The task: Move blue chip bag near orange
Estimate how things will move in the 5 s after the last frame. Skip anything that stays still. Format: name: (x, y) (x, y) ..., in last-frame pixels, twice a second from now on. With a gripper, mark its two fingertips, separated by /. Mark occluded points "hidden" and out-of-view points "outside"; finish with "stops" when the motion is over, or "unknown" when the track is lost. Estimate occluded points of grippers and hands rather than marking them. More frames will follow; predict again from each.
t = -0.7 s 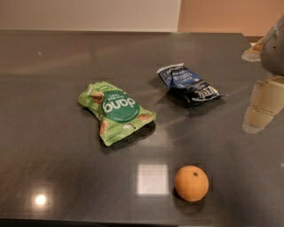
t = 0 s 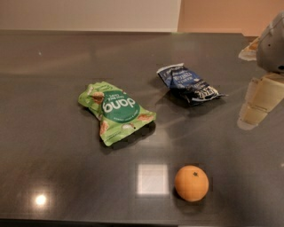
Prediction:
blue chip bag: (188, 85) (188, 85) (188, 85) (188, 85) (188, 85) (186, 85) (186, 85) (189, 81) (198, 78) (207, 83) (208, 100)
robot gripper: (243, 127)/(241, 56) (229, 119)/(232, 57) (215, 112)/(223, 59) (203, 107)/(214, 63) (197, 111)/(207, 73) (193, 110)/(200, 80) (193, 107)/(197, 85) (198, 101)/(200, 84) (210, 100)/(212, 82) (221, 108)/(224, 87) (224, 127)/(226, 103)

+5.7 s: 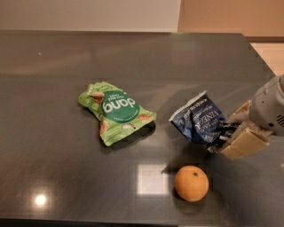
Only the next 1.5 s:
blue chip bag: (205, 125) (208, 131) (207, 138) (205, 144)
robot gripper: (223, 153)/(225, 126) (225, 159)/(227, 132) (228, 174)/(233, 125) (232, 186)/(237, 115)

